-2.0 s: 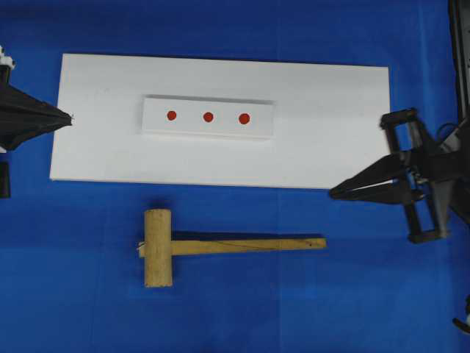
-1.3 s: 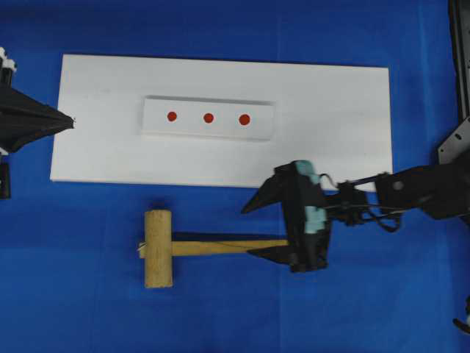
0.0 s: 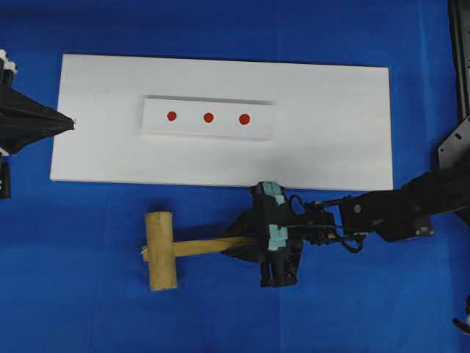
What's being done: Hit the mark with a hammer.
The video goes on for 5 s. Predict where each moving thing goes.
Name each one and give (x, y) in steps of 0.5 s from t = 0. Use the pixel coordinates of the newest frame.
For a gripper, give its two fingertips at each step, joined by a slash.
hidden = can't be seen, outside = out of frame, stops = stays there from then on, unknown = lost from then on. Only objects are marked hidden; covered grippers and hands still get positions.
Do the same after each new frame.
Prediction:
wooden hammer: (234, 244) (241, 235) (240, 193) (241, 154) (240, 120) (236, 103) (236, 96) (236, 98) stops
robot's left gripper: (70, 119)/(70, 123) (70, 119)/(70, 123) (71, 119)/(70, 123) (71, 119)/(71, 123) (72, 120)/(71, 124) (74, 112)/(71, 133) (78, 96)/(70, 153) (80, 83)/(74, 144) (160, 85)/(161, 143) (175, 99)/(176, 130) (175, 101)/(176, 130)
robot's right gripper: (224, 249)/(224, 242) (233, 239)/(232, 230) (227, 194)/(227, 185) (227, 140)/(228, 132) (224, 119)/(225, 110) (223, 105)/(222, 96) (223, 99)/(222, 91) (222, 102)/(222, 94) (222, 103)/(222, 95) stops

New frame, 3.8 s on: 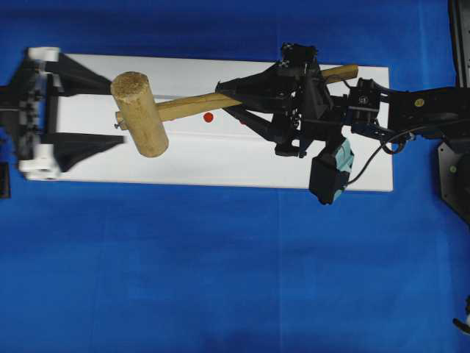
wooden hammer: (236, 99) (235, 99) (235, 100) (231, 103) (232, 106) (231, 114) (230, 124) (230, 125) (231, 126) (233, 125) (248, 126)
robot's left gripper: (126, 83)/(125, 142) (175, 86)/(177, 142) (175, 101)/(176, 130) (175, 102)/(176, 131) (174, 103)/(175, 133) (175, 119)/(174, 152) (175, 119)/(173, 152) (175, 119)/(174, 152) (175, 117)/(174, 150) (175, 95)/(174, 155) (136, 95)/(135, 154)
robot's right gripper: (222, 103)/(222, 94) (222, 102)/(222, 94) (223, 105)/(222, 97) (223, 124)/(219, 80) (233, 143)/(225, 86) (240, 147)/(241, 84) (244, 145)/(245, 100) (245, 126)/(245, 121) (246, 127)/(246, 122) (246, 126)/(246, 122) (260, 129)/(260, 124)

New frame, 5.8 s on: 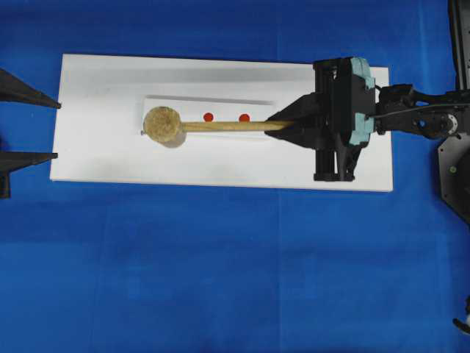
wooden hammer: (260, 126) (252, 119) (245, 112) (249, 110) (279, 95) (283, 99) (287, 105) (303, 112) (321, 119) (315, 118) (306, 102)
robot's right gripper: (269, 128)/(269, 123) (261, 98)/(262, 94) (254, 116)/(255, 112) (252, 114)/(253, 110) (289, 101)/(290, 96) (289, 120)/(291, 116) (290, 117)/(292, 114) (331, 111)/(331, 106) (328, 125)/(329, 122) (324, 125)/(325, 121) (312, 109)/(313, 105)

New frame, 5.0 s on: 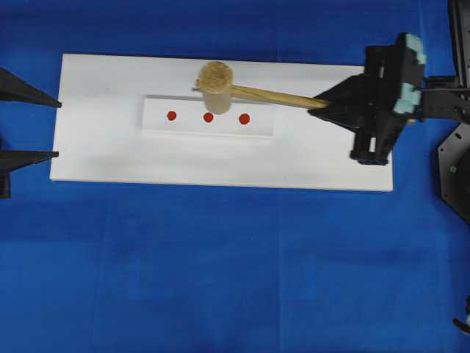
wooden hammer: (305, 101) (278, 105) (251, 109) (234, 111) (234, 112) (234, 113) (234, 116) (234, 120) (236, 113) (235, 115) (233, 118)
robot's left gripper: (62, 100)/(58, 158) (61, 98)/(59, 156) (75, 85)/(76, 143) (150, 79)/(154, 137) (174, 80)/(178, 138) (174, 91)/(177, 120) (174, 92)/(176, 121) (173, 93)/(175, 121) (170, 96)/(175, 121) (168, 106)/(176, 111) (167, 117)/(173, 122)
robot's right gripper: (310, 109)/(311, 105) (249, 113)/(250, 109) (243, 115)/(244, 111) (243, 117)/(243, 113) (243, 116)/(244, 112) (243, 117)/(243, 113) (243, 118)/(244, 114) (239, 136)/(245, 96) (238, 138)/(245, 84) stops

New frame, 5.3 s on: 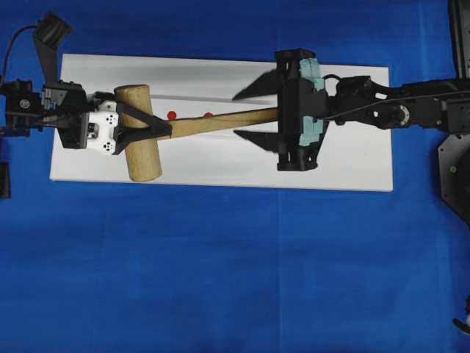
wooden hammer: (232, 121) (232, 122) (233, 124) (240, 123) (261, 121) (270, 128) (266, 199) (251, 233) (238, 241) (234, 245) (234, 246)
robot's left gripper: (167, 122)/(173, 127) (167, 124)/(173, 130) (165, 123)/(175, 131) (152, 123)/(165, 133) (119, 124)/(128, 134) (118, 110)/(126, 137) (117, 77)/(123, 125) (116, 76)/(122, 124) (115, 78)/(121, 125) (114, 77)/(121, 125) (113, 75)/(121, 121)
robot's right gripper: (235, 130)/(237, 101) (235, 126)/(235, 118) (234, 125)/(235, 117) (244, 126)/(245, 118) (273, 125)/(274, 117) (272, 137)/(273, 130) (265, 205)/(266, 197) (250, 236)/(250, 228) (239, 244)/(240, 237) (241, 253)/(242, 246) (241, 253)/(242, 246)

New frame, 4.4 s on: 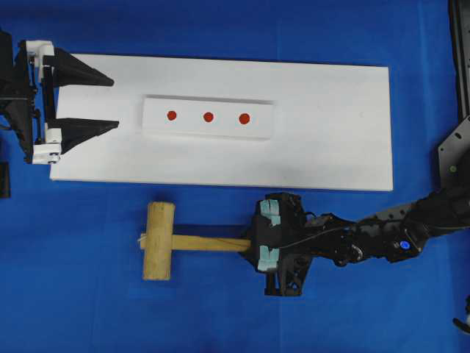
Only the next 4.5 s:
robot's left gripper: (114, 79)/(121, 126) (113, 75)/(121, 122) (114, 74)/(121, 121) (113, 74)/(121, 121) (115, 79)/(121, 126) (113, 78)/(119, 126) (78, 73)/(81, 127) (49, 92)/(48, 146) (50, 100)/(49, 151) (50, 100)/(49, 152)
robot's right gripper: (240, 251)/(241, 244) (241, 253)/(242, 246) (239, 265)/(243, 231) (236, 259)/(240, 211) (237, 207)/(243, 158) (265, 138)/(273, 89) (352, 138)/(356, 86) (382, 154)/(385, 107) stops

